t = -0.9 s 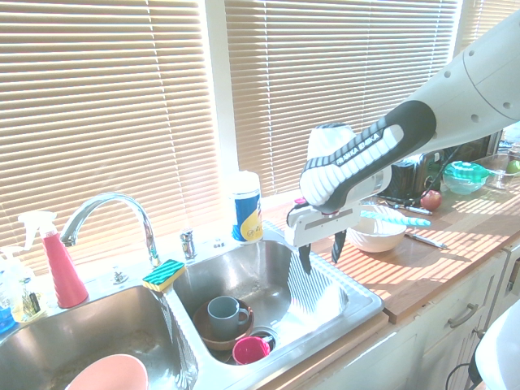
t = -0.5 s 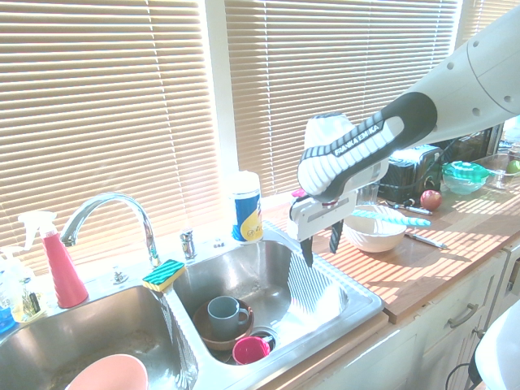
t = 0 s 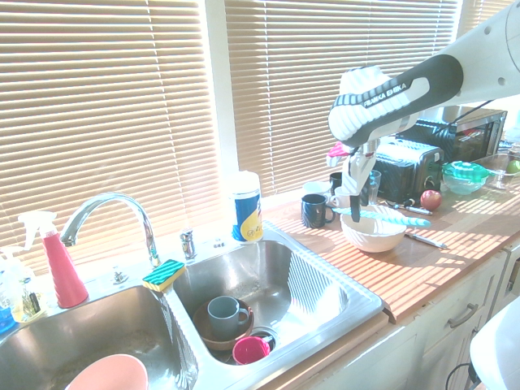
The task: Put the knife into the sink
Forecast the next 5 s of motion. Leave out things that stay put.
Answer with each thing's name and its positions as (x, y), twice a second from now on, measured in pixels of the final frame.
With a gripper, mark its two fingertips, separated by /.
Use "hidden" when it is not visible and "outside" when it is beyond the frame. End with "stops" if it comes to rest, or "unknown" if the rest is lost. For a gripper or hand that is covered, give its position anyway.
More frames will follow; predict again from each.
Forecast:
light blue knife: (383, 217) (383, 217) (383, 217) (383, 217) (383, 218) (383, 218) (380, 211) (360, 180) (301, 213) (290, 281) (289, 298)
robot gripper: (356, 222)/(357, 207) (390, 223)/(389, 209) (387, 227)/(392, 213) (384, 229)/(393, 217) (388, 228)/(394, 219) (391, 226)/(394, 220) (387, 219)/(391, 213) (368, 187)/(372, 182) (308, 222)/(313, 216) (297, 291)/(302, 284) (297, 308)/(303, 301)

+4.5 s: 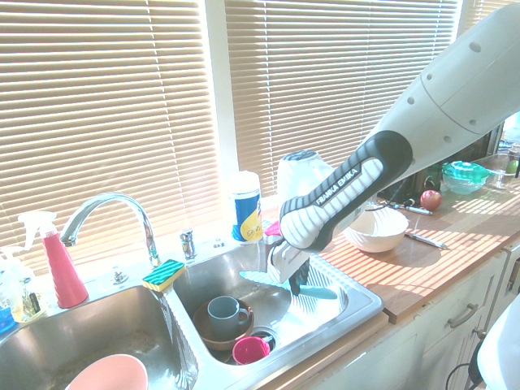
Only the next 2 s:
light blue knife: (289, 285) (289, 299) (289, 312) (286, 323) (276, 321)
robot gripper: (296, 296)/(301, 288) (297, 309)/(303, 301) (298, 322)/(304, 315) (299, 334)/(306, 325) (302, 340)/(314, 328)

